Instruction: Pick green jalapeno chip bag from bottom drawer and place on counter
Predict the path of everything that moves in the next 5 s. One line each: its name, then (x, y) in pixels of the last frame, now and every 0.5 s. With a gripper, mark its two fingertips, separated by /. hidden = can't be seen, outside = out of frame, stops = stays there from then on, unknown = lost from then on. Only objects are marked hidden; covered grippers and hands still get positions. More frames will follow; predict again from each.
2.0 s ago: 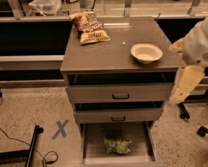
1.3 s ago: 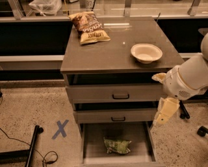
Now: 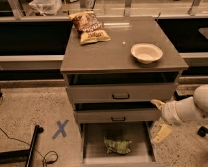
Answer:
robot gripper with yellow fingers: (151, 101)/(152, 142) (150, 104)/(153, 145) (149, 109)/(150, 149) (146, 114)/(148, 153) (141, 118)/(142, 154) (135, 125)/(136, 157) (134, 127)/(135, 159) (130, 128)/(130, 157) (125, 129)/(125, 156) (123, 132)/(123, 155) (122, 136)/(122, 151)

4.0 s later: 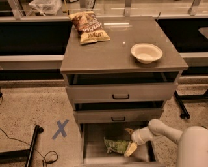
green jalapeno chip bag: (117, 146) (117, 146) (117, 146) (118, 146) (118, 145) (119, 146) (123, 146) (125, 139) (124, 122) (124, 102) (124, 95)
robot gripper with yellow fingers: (125, 129)/(125, 156) (123, 132)/(123, 155) (122, 136)/(122, 151) (122, 140)/(122, 147) (123, 141)/(124, 146) (126, 142)/(127, 148) (131, 142)/(132, 149) (135, 136)/(136, 143) (133, 117)/(135, 124) (133, 96)/(135, 103) (133, 88)/(135, 95)

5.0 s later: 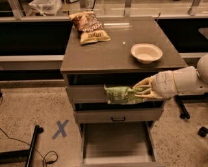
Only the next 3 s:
green jalapeno chip bag: (124, 95) (116, 80) (110, 64) (105, 50) (105, 43) (108, 41) (111, 46)
robot gripper with yellow fingers: (133, 88)/(135, 95) (125, 71)/(127, 79) (117, 54)/(120, 61) (111, 39)/(114, 46) (112, 32)/(114, 39) (113, 27)/(115, 38) (110, 22)/(117, 47)

